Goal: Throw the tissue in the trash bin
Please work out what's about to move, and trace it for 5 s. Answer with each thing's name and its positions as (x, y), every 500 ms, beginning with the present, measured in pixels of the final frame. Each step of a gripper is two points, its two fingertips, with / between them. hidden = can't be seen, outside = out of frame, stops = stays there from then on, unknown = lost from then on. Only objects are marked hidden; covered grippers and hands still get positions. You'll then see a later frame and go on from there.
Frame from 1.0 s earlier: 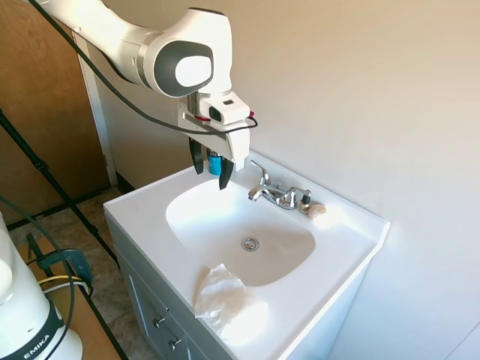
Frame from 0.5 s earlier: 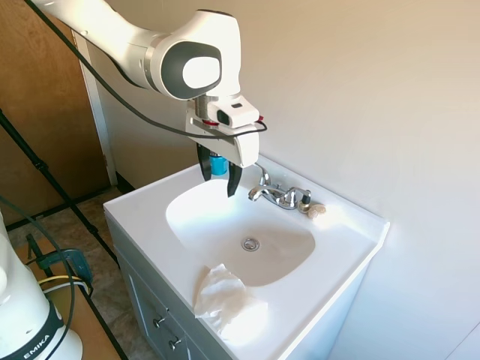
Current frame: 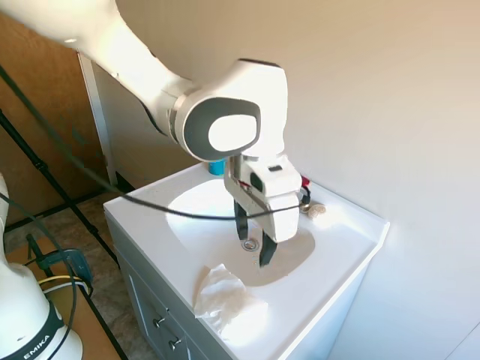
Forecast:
white tissue: (229, 304) (229, 304) (229, 304) (229, 303) (229, 300) (230, 293) (228, 265) (200, 173) (167, 139) (162, 148) (156, 158)
black two-finger gripper: (244, 239)/(263, 266) (248, 283)/(266, 315) (237, 292)/(255, 327) (237, 291)/(252, 319) (242, 295)/(250, 309) (247, 291)/(250, 295) (248, 256)/(250, 259) (214, 164)/(217, 166) (178, 127)/(180, 128) (172, 138)/(174, 140) (166, 149)/(168, 151)

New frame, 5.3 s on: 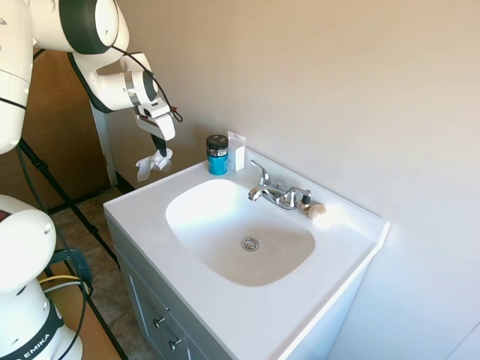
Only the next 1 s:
black two-finger gripper: (163, 155)/(165, 157) (158, 157)/(164, 162) (154, 138)/(164, 146)

